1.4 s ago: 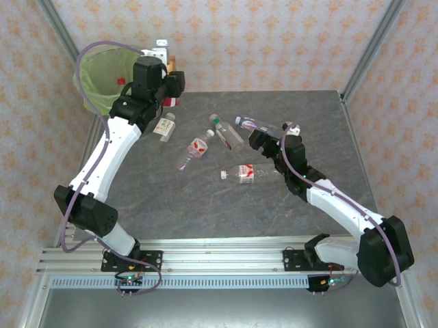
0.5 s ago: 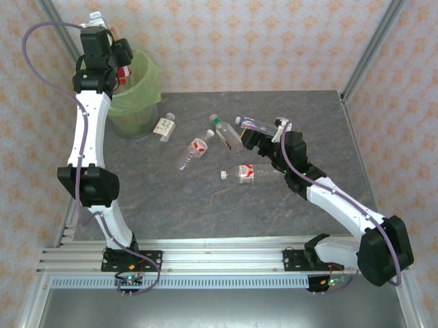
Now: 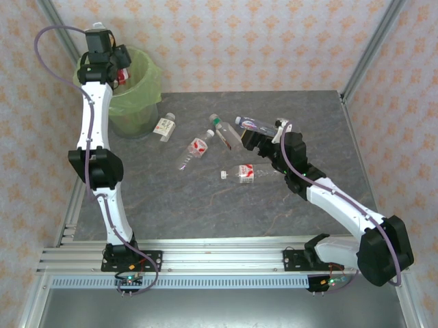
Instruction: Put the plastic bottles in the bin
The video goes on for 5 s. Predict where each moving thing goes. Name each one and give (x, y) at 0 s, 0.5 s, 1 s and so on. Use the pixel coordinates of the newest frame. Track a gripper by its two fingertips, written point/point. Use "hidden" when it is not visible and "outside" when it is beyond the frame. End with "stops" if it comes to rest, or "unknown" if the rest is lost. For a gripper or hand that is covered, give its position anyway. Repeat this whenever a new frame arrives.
robot's left gripper: (105, 58)/(120, 53) (104, 68)/(118, 62) (92, 68)/(112, 63) (91, 72)/(116, 64) (103, 58)/(129, 48) (148, 77)/(175, 76) (158, 108)/(184, 109) (151, 143)/(176, 143) (140, 148)/(164, 146) (142, 146)/(164, 144) (149, 149)/(171, 147)
robot's right gripper: (246, 132)/(265, 137) (247, 131)/(267, 136) (248, 133)/(267, 138) (249, 135)/(268, 140) (251, 136)/(270, 141) (262, 138)/(281, 147) (265, 138)/(283, 148) (261, 138)/(279, 149) stops

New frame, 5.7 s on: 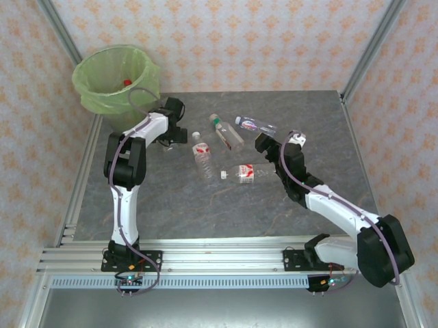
clear bottle with cream label: (170, 131) (171, 131) (174, 129) (177, 124) (176, 107) (172, 91) (156, 66) (118, 44) (102, 43) (103, 53) hidden
robot's left gripper: (157, 140)/(179, 140) (162, 138)/(178, 137) (168, 140)/(182, 141) (168, 130)/(183, 131) (168, 119)/(184, 119) (166, 110)/(183, 109) (149, 83)/(167, 82) (116, 60)/(135, 56) (100, 57)/(115, 47) (109, 67)/(119, 54) (115, 63)/(129, 43)
robot's right gripper: (263, 135)/(282, 146) (264, 136)/(283, 147) (264, 136)/(283, 147) (253, 138)/(272, 145) (243, 137)/(262, 141) (237, 136)/(256, 138) (223, 138)/(244, 136) (226, 141)/(247, 138) (227, 140)/(248, 138) (230, 141)/(251, 138) (231, 142)/(253, 140)

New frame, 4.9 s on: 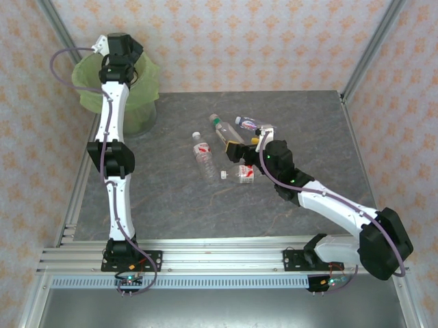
larger water bottle with red and white label: (251, 174) (251, 174) (251, 174) (251, 174) (251, 174) (251, 172) (250, 170) (248, 168) (245, 170) (245, 159) (246, 140)
robot's left gripper: (115, 66)/(129, 46) (115, 58)/(131, 39) (134, 70)/(153, 54) (152, 84)/(172, 71) (153, 98)/(173, 86) (151, 103)/(172, 92) (149, 105)/(170, 94) (150, 107)/(170, 96) (150, 108)/(170, 97) (156, 119)/(175, 107) (177, 128)/(195, 118)
robot's right gripper: (230, 142)/(252, 140) (241, 138)/(264, 140) (262, 143)/(283, 155) (257, 156)/(282, 152) (261, 172)/(278, 159) (263, 179)/(275, 162) (264, 182)/(272, 164) (263, 183)/(269, 169) (263, 182)/(268, 171) (256, 177)/(262, 166) (248, 163)/(258, 155)

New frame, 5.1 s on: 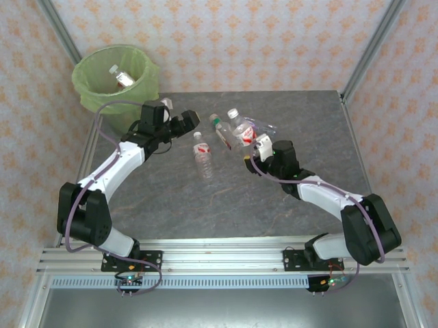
larger water bottle with red and white label: (246, 136) (244, 126) (236, 123) (233, 122) (228, 123) (226, 123) (220, 122) (210, 117) (196, 104) (178, 80) (150, 58)
robot's left gripper: (178, 129)/(196, 119) (198, 125)/(216, 124) (214, 122)/(233, 127) (222, 118)/(240, 122) (226, 116)/(238, 118) (223, 117)/(236, 118) (217, 114)/(230, 114) (204, 109)/(217, 108) (194, 103)/(207, 102) (170, 66)/(186, 66) (138, 46)/(157, 46)
robot's right gripper: (247, 158)/(258, 151) (239, 148)/(250, 143) (230, 146)/(241, 142) (225, 148)/(235, 144) (220, 149)/(231, 144) (217, 152)/(232, 143) (219, 156)/(236, 144) (230, 156)/(250, 143) (247, 142)/(272, 138) (249, 141)/(274, 138) (251, 139)/(276, 137)

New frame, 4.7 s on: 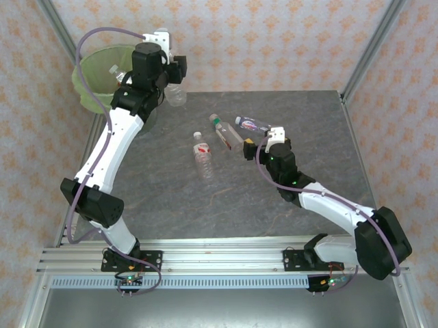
larger water bottle with red and white label: (170, 69) (137, 51) (107, 47) (105, 51) (111, 63) hidden hidden hidden (127, 77) stops
robot's left gripper: (161, 57)/(179, 58) (123, 41)/(142, 40) (86, 39)/(104, 33) (82, 40)/(99, 34) (96, 62)/(112, 54) (100, 63)/(121, 48) (106, 62)/(128, 46) (131, 80)/(155, 67) (135, 109)/(157, 96) (130, 121)/(153, 108) (121, 124)/(145, 111)
robot's right gripper: (250, 140)/(275, 138) (251, 139)/(276, 137) (251, 140)/(277, 138) (252, 139)/(278, 137) (253, 141)/(278, 140) (256, 141)/(281, 140) (255, 139)/(279, 143) (250, 147)/(273, 148) (258, 141)/(280, 139) (266, 133)/(285, 123) (264, 134)/(278, 122)

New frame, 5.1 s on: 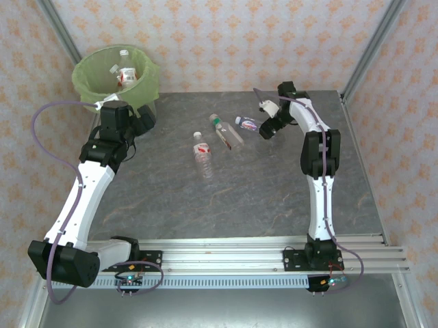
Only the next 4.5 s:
small bottle with blue label: (257, 126) (256, 127) (255, 128) (259, 127) (262, 126) (255, 125) (245, 118) (237, 115) (227, 116) (224, 117)
robot's left gripper: (120, 125)/(145, 112) (120, 126)/(144, 113) (120, 126)/(145, 113) (122, 130)/(147, 118) (128, 131)/(152, 120) (144, 127)/(166, 118) (170, 125)/(190, 120) (200, 121)/(219, 120) (214, 112)/(232, 110) (224, 106)/(235, 104)
robot's right gripper: (264, 135)/(278, 123) (262, 143)/(272, 131) (265, 142)/(270, 135) (269, 149)/(274, 142) (273, 143)/(280, 137) (260, 146)/(268, 141) (239, 138)/(247, 137) (227, 136)/(235, 136) (219, 137)/(226, 136) (218, 139)/(225, 138)

